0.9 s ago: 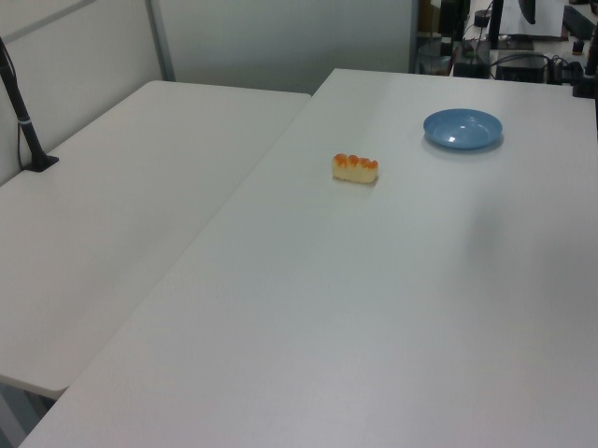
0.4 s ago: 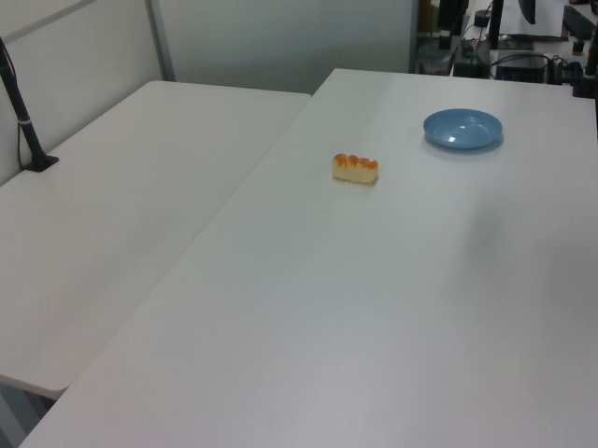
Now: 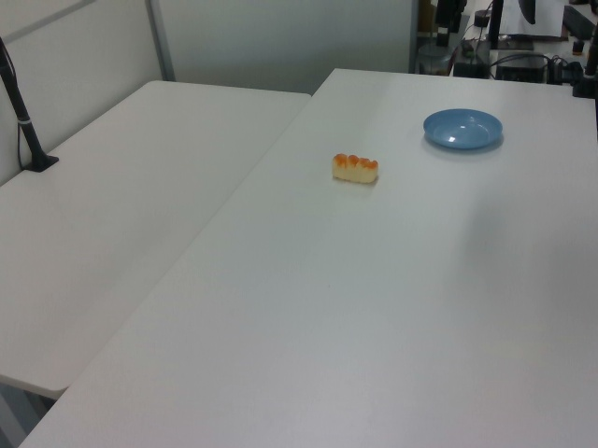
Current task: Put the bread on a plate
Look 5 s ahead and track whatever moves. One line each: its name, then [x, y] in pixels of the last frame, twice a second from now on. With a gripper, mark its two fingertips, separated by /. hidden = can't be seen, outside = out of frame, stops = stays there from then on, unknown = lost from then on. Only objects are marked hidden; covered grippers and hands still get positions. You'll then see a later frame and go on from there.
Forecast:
gripper: [453, 34]/[442, 47] [455, 32]/[444, 45] [455, 32]/[444, 45] [456, 32]/[445, 45] [453, 34]/[442, 47] [424, 58]/[411, 71] [399, 99]/[386, 114] [376, 139]/[361, 156] [372, 150]/[358, 168] [371, 158]/[357, 177] [369, 166]/[359, 179]

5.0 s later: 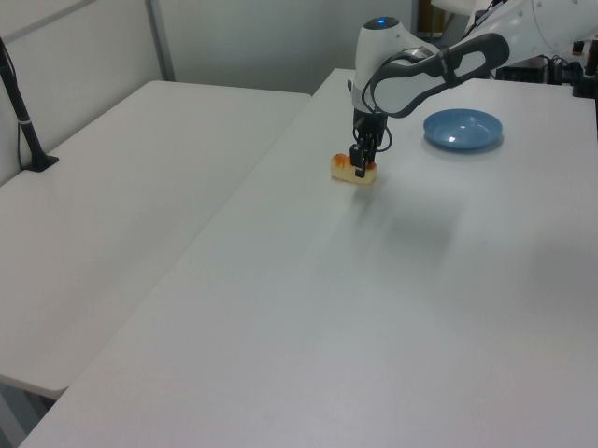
yellow bread with orange top: [353, 169] [352, 149] [386, 107] [425, 97] [453, 112] [459, 114] [465, 120] [469, 128] stops
gripper: [369, 166]/[359, 178] [365, 155]/[360, 160] [398, 105]/[394, 110] [439, 95]/[436, 101] [464, 109]/[464, 114] [477, 110]/[476, 115] [474, 110]/[473, 120] [474, 101]/[472, 119] [477, 43]/[462, 52] [458, 29]/[438, 35] [449, 38]/[434, 48]

